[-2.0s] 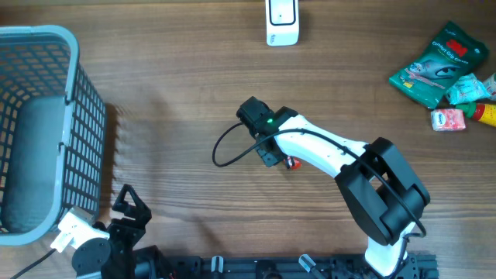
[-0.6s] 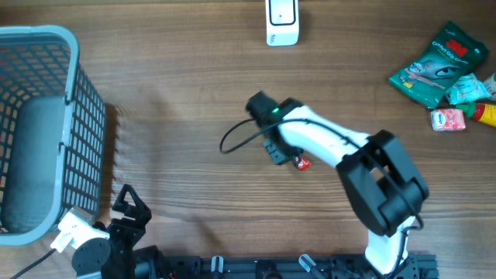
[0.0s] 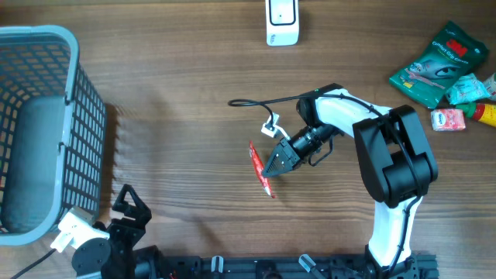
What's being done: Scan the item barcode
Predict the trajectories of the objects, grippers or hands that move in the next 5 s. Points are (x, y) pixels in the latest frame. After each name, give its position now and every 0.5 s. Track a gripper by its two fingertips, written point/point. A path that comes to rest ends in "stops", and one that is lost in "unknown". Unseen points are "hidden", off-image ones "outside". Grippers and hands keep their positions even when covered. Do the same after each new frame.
red Nescafe sachet: (261, 169) (249, 156) (239, 152) (239, 146) (239, 140) (249, 99) (272, 60) (278, 32) (281, 28) (350, 35) (434, 52)
robot's right gripper: (263, 175)/(263, 175) (252, 159)/(252, 159) (243, 164)/(243, 164) (239, 156)/(239, 156) (243, 148)/(243, 148) (250, 107)/(251, 107) (273, 64)/(273, 64) (271, 29)/(272, 29) (276, 31)/(276, 31) (343, 43)/(343, 43) (437, 52)/(437, 52)

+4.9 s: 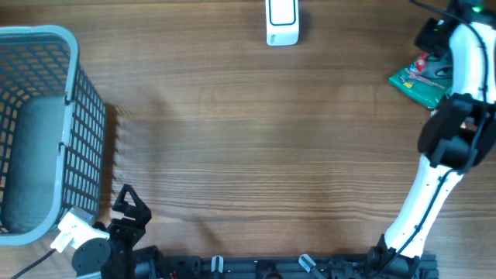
red Nescafe sachet: (428, 47) (459, 71) (494, 76) hidden (494, 136) (489, 139) (483, 143) stops
robot's right gripper: (429, 48)/(429, 48) (457, 75)/(457, 75) outside outside outside (494, 93)/outside outside (428, 128)/(482, 130) (416, 153)/(474, 155) (414, 150)/(476, 145) (377, 131)/(432, 99)

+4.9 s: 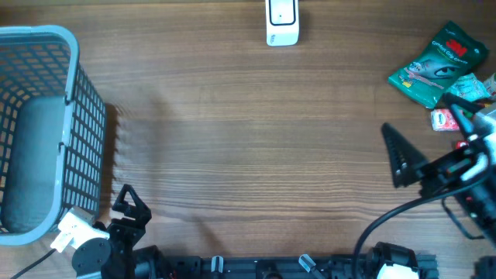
robot's left gripper: (102, 219)/(126, 189) (102, 219)/(126, 189) (102, 219)/(126, 189) (102, 219)/(126, 189) (102, 219)/(126, 189) (102, 219)/(126, 189) (102, 219)/(126, 189) (102, 219)/(126, 189) (104, 167)/(143, 158) (129, 142)/(171, 144) (128, 149)/(169, 147)
robot's right gripper: (387, 125)/(444, 96) (357, 141)/(408, 111) (358, 156)/(414, 137) (362, 142)/(412, 131) (361, 145)/(406, 140) (365, 143)/(409, 141) stops

